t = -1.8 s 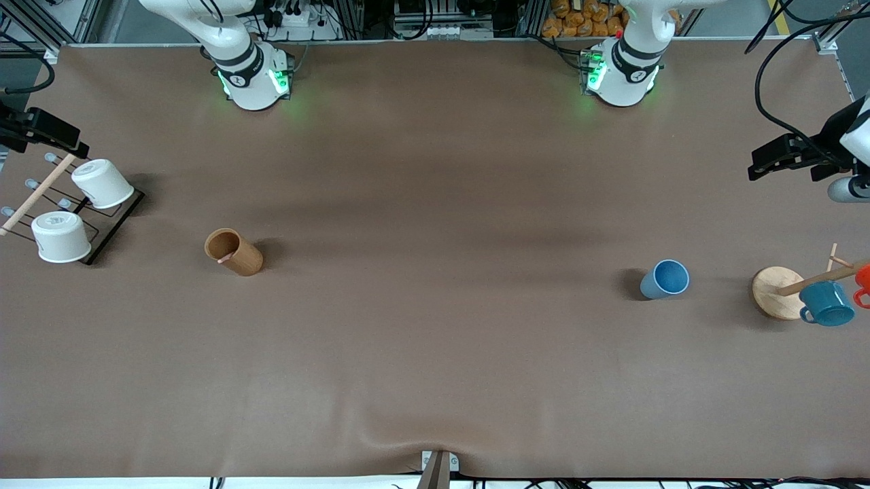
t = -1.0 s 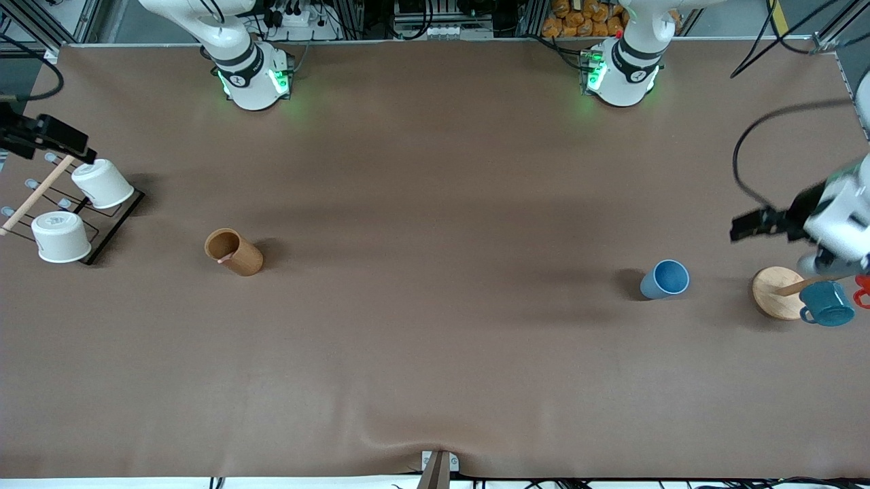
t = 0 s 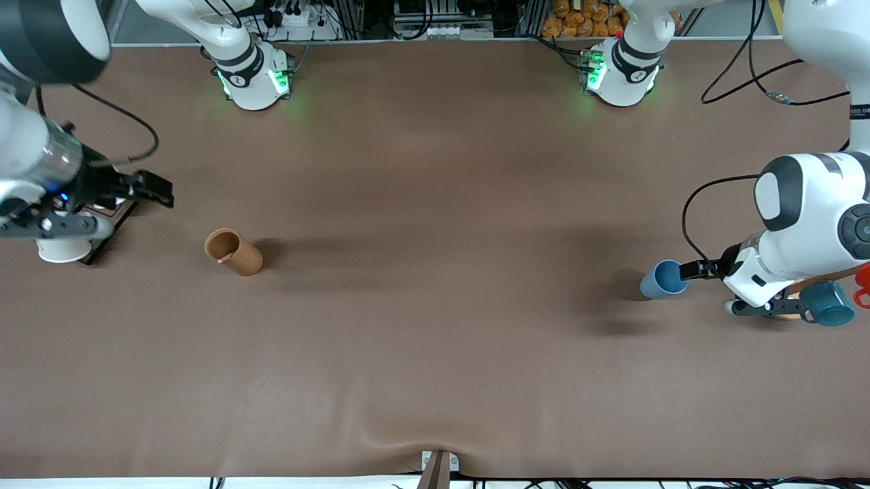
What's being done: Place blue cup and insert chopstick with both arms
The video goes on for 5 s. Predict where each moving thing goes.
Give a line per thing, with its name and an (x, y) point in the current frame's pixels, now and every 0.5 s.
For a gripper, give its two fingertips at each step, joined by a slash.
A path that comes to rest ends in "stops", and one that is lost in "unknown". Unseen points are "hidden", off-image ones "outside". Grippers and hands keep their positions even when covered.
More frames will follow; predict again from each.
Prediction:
blue cup: (665, 280) (665, 280) (665, 280) (660, 280) (624, 276) (543, 251) (468, 232) (435, 228) stops
pink chopstick: (232, 255) (232, 255) (232, 255) (232, 255) (232, 255) (232, 255) (232, 255) (231, 253) (215, 244) (215, 240) (264, 250)
robot's left gripper: (684, 277)/(725, 276) (673, 283)/(712, 281) (663, 282)/(700, 280) (669, 283)/(683, 283) (649, 281)/(651, 281) (559, 253)/(561, 253) (479, 225)/(481, 226) (446, 223)/(448, 222) (434, 227)/(453, 224) (458, 247)/(500, 237) (525, 268)/(569, 254)
robot's right gripper: (116, 203)/(169, 201) (139, 224)/(190, 221) (154, 242)/(203, 240) (173, 262)/(219, 259) (178, 261)/(222, 260) (195, 261)/(237, 262) (211, 259)/(228, 260) (214, 254)/(219, 254) (189, 239)/(194, 239) (194, 236)/(200, 236) (248, 243)/(253, 241)

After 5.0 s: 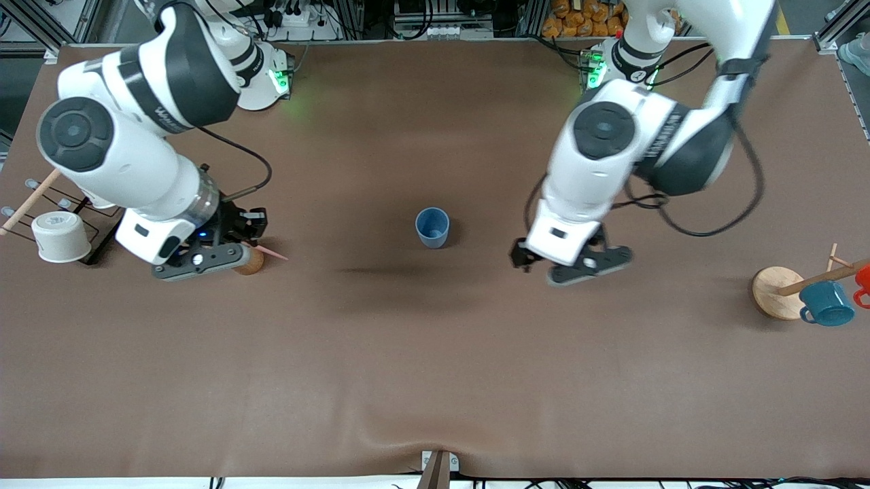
pink chopstick: (265, 250) (322, 235) (379, 220) (417, 203) (429, 211) (433, 220) (435, 227) (437, 233) stops
robot's left gripper: (527, 268)/(571, 255) (602, 264)/(652, 251) (681, 237)/(735, 231) (739, 185)/(795, 183) (731, 173)/(788, 172) stops
robot's right gripper: (249, 243)/(254, 241) (295, 236)/(300, 234) (369, 208)/(374, 207) (415, 186)/(420, 186) (421, 191)/(426, 191) (426, 197)/(431, 197) (419, 199)/(440, 198) (385, 193)/(431, 191) (295, 222)/(344, 219) (205, 241)/(255, 238) (114, 239)/(165, 234)

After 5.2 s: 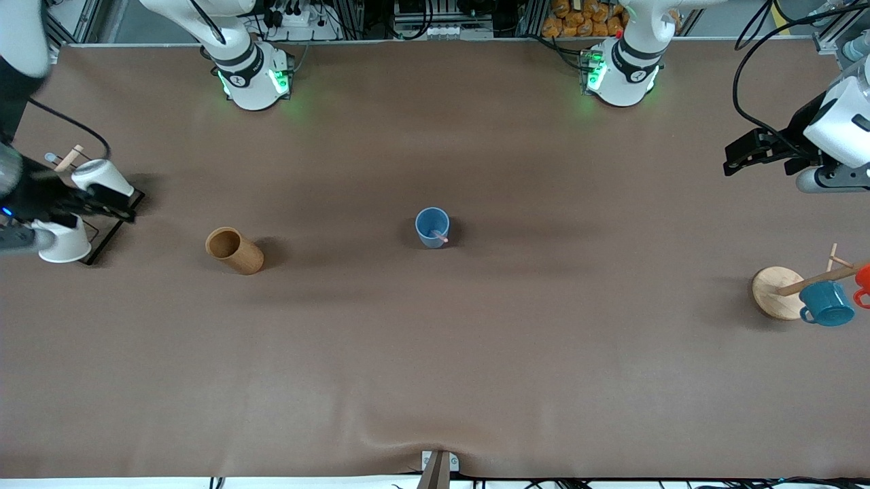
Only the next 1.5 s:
robot's left gripper: (727, 172)/(784, 170) (727, 172)/(783, 170) (729, 171)/(786, 169) (748, 159)/(808, 156)
robot's right gripper: (79, 222)/(131, 217) (15, 132)/(73, 132) (22, 134)/(77, 139) (26, 138)/(81, 143)

